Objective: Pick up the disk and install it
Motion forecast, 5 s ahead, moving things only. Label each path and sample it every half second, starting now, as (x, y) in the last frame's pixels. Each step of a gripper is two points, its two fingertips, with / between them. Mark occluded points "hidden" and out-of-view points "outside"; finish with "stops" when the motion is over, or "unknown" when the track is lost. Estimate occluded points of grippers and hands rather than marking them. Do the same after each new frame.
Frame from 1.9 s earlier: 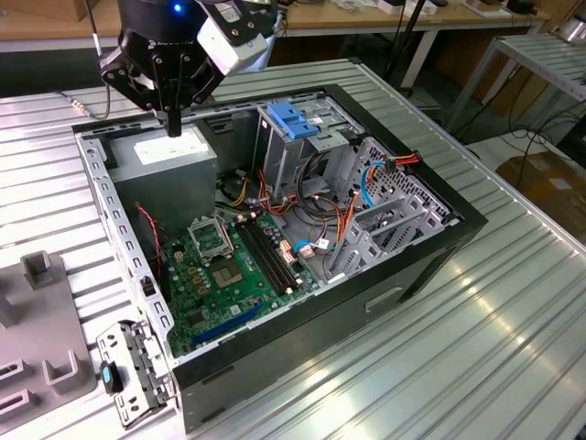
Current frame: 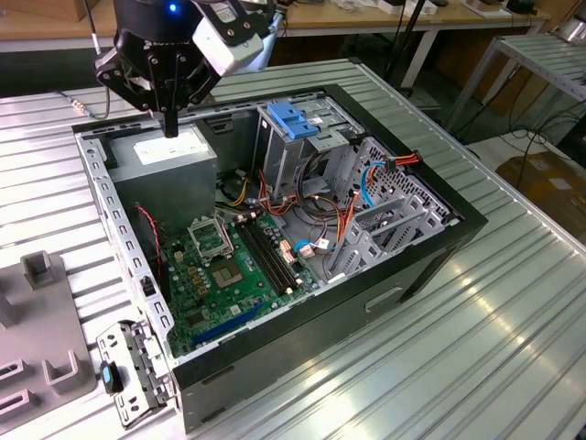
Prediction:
gripper: (176, 136)/(175, 136) (174, 136)/(174, 136) (173, 137)/(172, 137) (171, 137)/(171, 137) (169, 137)/(169, 137) (166, 138)/(166, 138) (162, 139)/(162, 139) (155, 140)/(155, 140) (153, 141)/(152, 141) (149, 142)/(149, 142) (147, 142)/(146, 142)

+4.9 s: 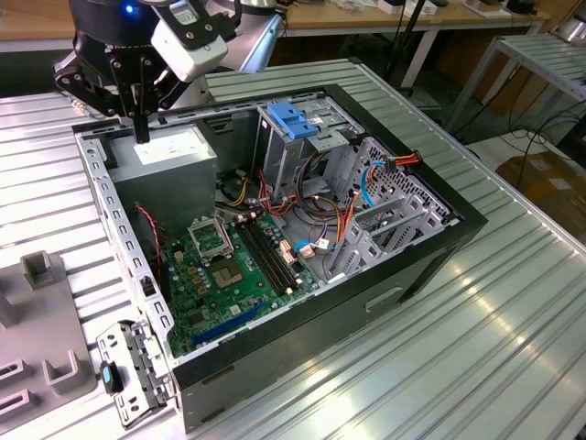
gripper: (148, 142)/(147, 142) (145, 143)/(144, 143) (141, 143)/(141, 143) (139, 144)/(139, 144) (136, 145)/(135, 145) (132, 145)/(132, 145) (128, 146)/(127, 146) (122, 148)/(121, 148) (117, 149)/(116, 149) (112, 150)/(111, 150) (109, 150)/(108, 151)

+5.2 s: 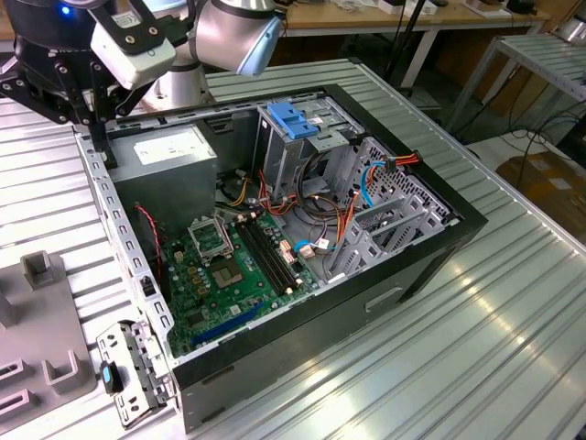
gripper: (108, 151)/(107, 151) (104, 151)/(104, 151) (98, 153)/(98, 153) (94, 154)/(93, 154) (90, 154)/(89, 155) (85, 155)/(85, 156) (80, 157)/(80, 157) (76, 158)/(75, 158) (69, 159)/(69, 159) (62, 161)/(61, 161) (51, 163)/(50, 163)

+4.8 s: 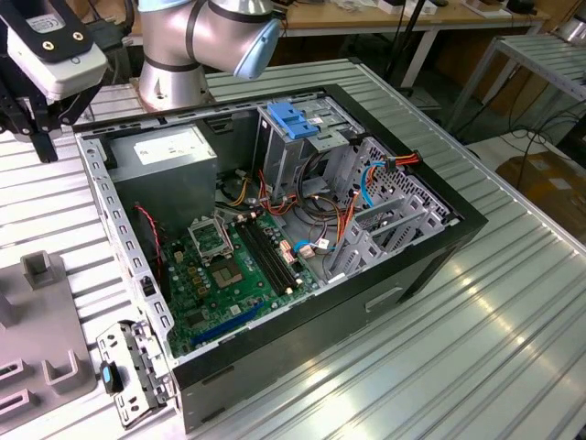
gripper: (56, 162)/(55, 162) (41, 165)/(40, 165) (24, 169)/(23, 169) (23, 169)/(23, 169) (20, 169)/(19, 169) (7, 171)/(6, 172) outside outside outside outside outside

